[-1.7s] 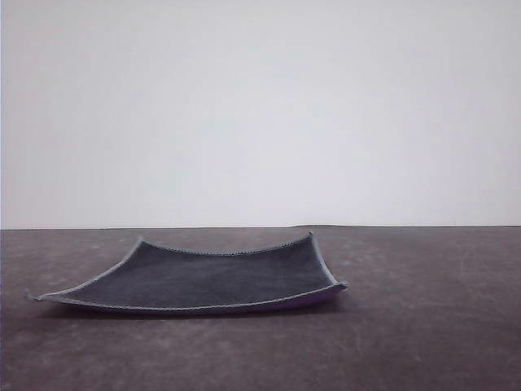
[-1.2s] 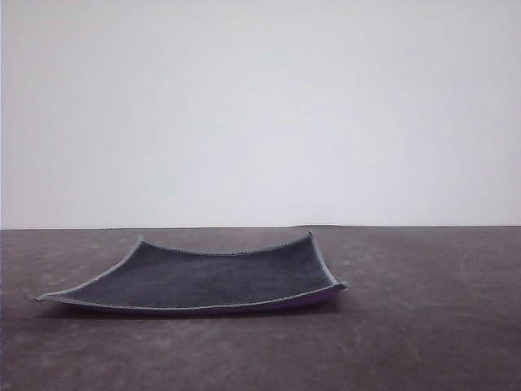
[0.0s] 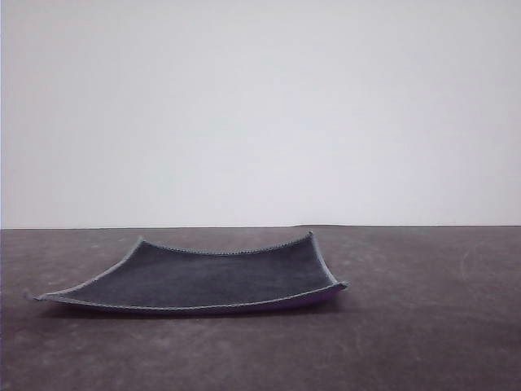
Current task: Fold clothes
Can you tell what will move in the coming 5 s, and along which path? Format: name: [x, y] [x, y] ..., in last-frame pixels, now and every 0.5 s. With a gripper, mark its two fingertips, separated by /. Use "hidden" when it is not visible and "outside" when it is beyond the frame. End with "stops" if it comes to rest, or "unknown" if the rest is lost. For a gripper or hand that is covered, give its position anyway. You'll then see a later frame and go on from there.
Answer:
purple and gray cloth: [205, 279] [205, 279] [205, 279] [205, 279] [205, 279] [205, 279] [205, 279] [206, 275] [207, 271] [201, 267] [195, 269]
robot's left gripper: outside outside [27, 134]/[29, 133] [47, 188]/[56, 183] [55, 192]/[80, 176] [113, 227]/[133, 211] [144, 257]/[162, 242] [160, 252]/[160, 252] [149, 242]/[149, 242] [123, 232]/[123, 232] [105, 226]/[105, 226]
robot's right gripper: outside outside [409, 113]/[409, 113] [402, 177]/[410, 182] [366, 160]/[396, 181] [318, 212]/[344, 234] [286, 235]/[306, 253] [294, 242]/[294, 242] [288, 225]/[288, 225] [303, 237]/[303, 237] [306, 244]/[306, 245]

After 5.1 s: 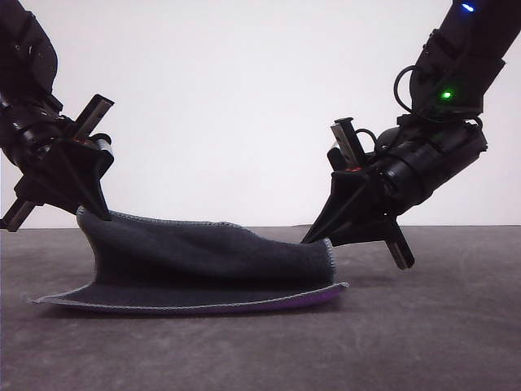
purple and gray cloth: [194, 269] [194, 275] [194, 280] [194, 285] [194, 285] [194, 285] [194, 285] [194, 285] [184, 280] [158, 272] [140, 267]
robot's left gripper: [105, 226]/[105, 226] [94, 237]/[114, 212] [94, 222]/[114, 196] [49, 110]/[69, 95] outside/[24, 64] outside outside/[5, 109] outside/[6, 109] outside/[6, 109] outside/[10, 107] outside/[10, 107]
robot's right gripper: [303, 245]/[304, 245] [303, 234]/[315, 256] [311, 212]/[327, 243] [388, 86]/[410, 106] outside/[488, 2] [419, 179]/[445, 204] [340, 233]/[365, 267] [306, 256]/[329, 290] [300, 269]/[300, 270] [193, 181]/[193, 181] [111, 211]/[111, 211]

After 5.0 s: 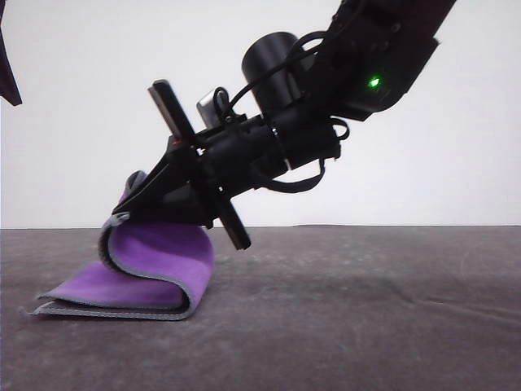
purple and gray cloth: [138, 267] [134, 270] [134, 280] stops
robot's left gripper: outside/[10, 107] outside/[11, 107] outside/[14, 106] outside/[15, 106] outside/[18, 104] [0, 114]/[9, 109] [1, 114]/[2, 113] [4, 88]/[5, 87] outside outside outside
robot's right gripper: [110, 211]/[110, 212] [100, 224]/[100, 224] [73, 185]/[94, 222] [150, 169]/[172, 201] [408, 131]/[437, 140] [497, 120]/[498, 121] [494, 118]/[495, 118] stops

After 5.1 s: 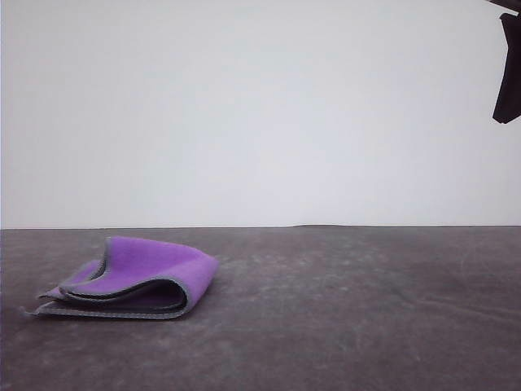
robot's right gripper: [493, 117]/[494, 117] [490, 102]/[491, 102] outside outside outside outside stops

